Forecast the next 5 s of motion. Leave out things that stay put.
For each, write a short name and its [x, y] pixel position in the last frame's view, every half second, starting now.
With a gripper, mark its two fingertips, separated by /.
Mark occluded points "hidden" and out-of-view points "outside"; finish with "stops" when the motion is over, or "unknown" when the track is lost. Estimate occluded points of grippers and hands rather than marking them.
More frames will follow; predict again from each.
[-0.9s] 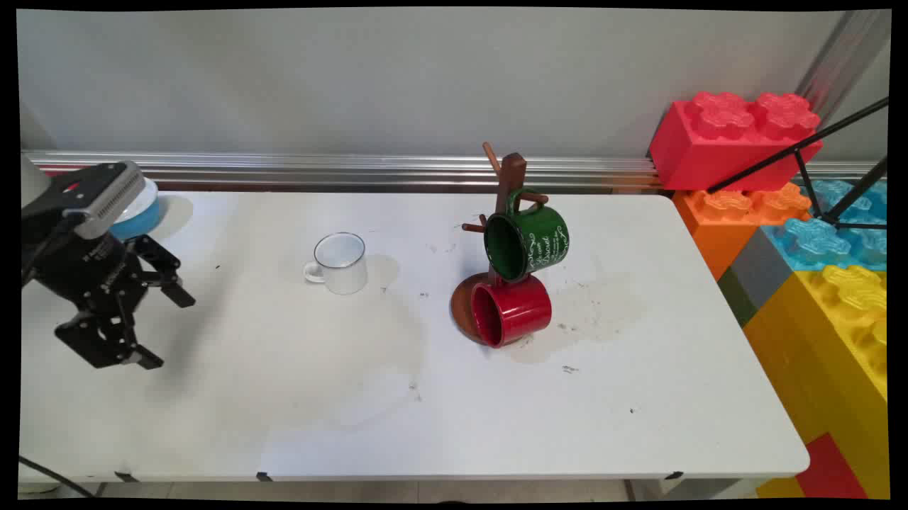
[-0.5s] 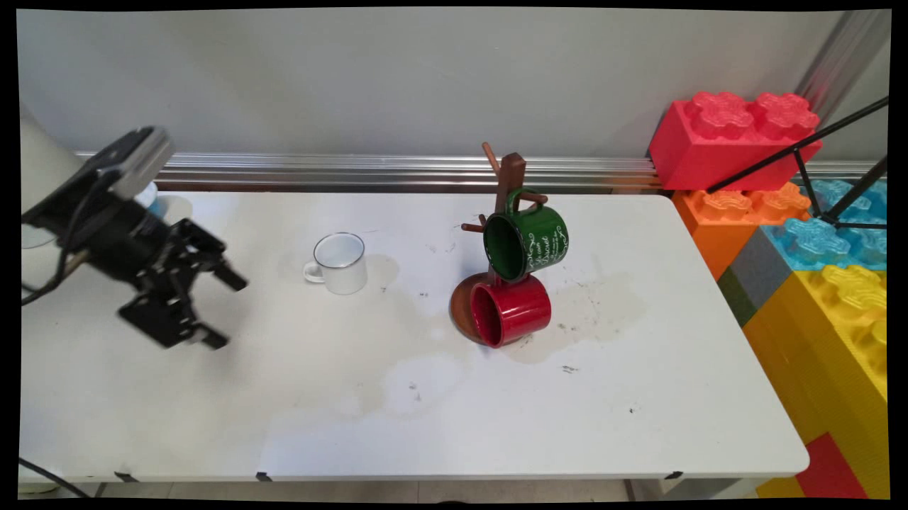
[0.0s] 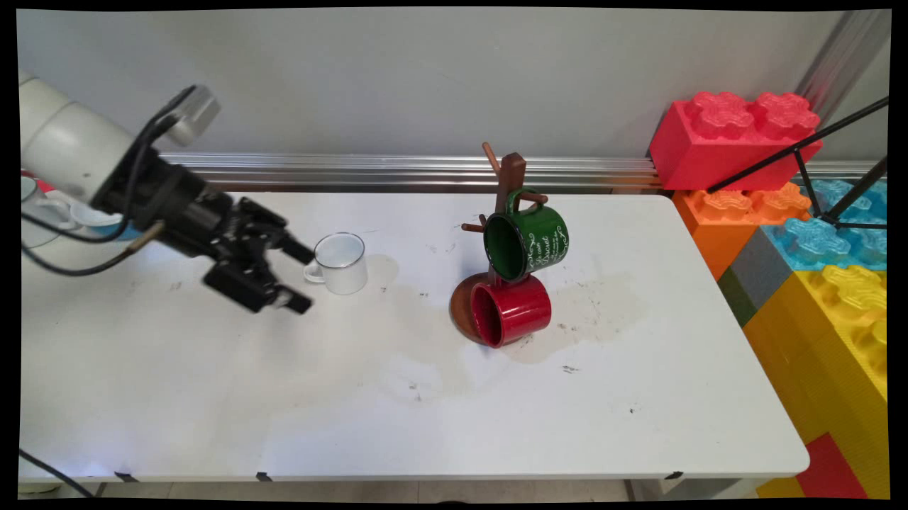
gripper: [306, 306]/[311, 258] [380, 281]/[377, 233] [430, 275]/[423, 232] [479, 271]/[467, 234] [521, 267]/[504, 236] [543, 265]/[518, 238] [561, 265]/[530, 240] [571, 261]/[537, 238] [575, 254]/[538, 234] [560, 247]/[537, 234] [548, 243]/[538, 236]

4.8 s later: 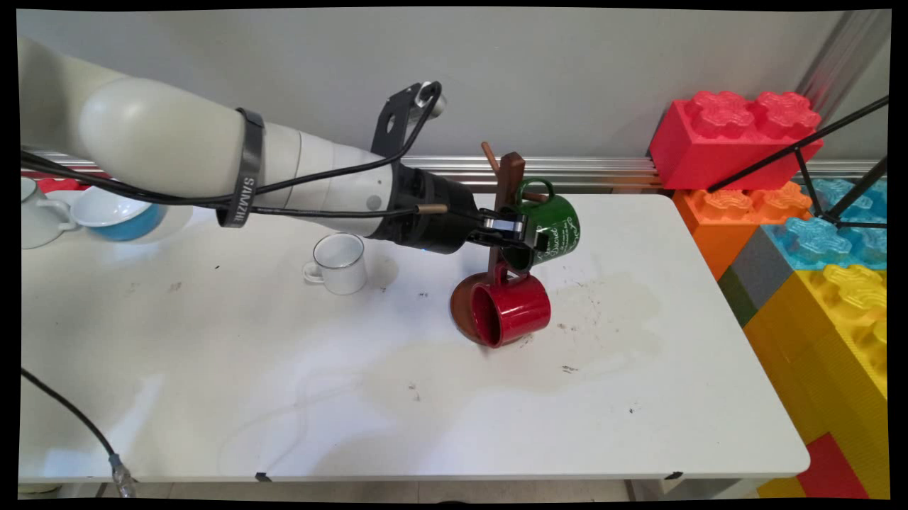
green mug with white lettering: [541, 229] [545, 235] [550, 240] [555, 255] [540, 262] [492, 262] [431, 264] [377, 270] [351, 278] [349, 281] [351, 289]
gripper: [546, 242]/[536, 235] [550, 245]/[540, 238] [553, 248]/[544, 242] [556, 256]/[547, 250] [538, 259]/[531, 254] [488, 260]/[484, 254] [424, 265]/[424, 258] [369, 275]/[372, 268] [343, 288]/[348, 280] [342, 295]/[348, 287] [344, 306]/[350, 296]

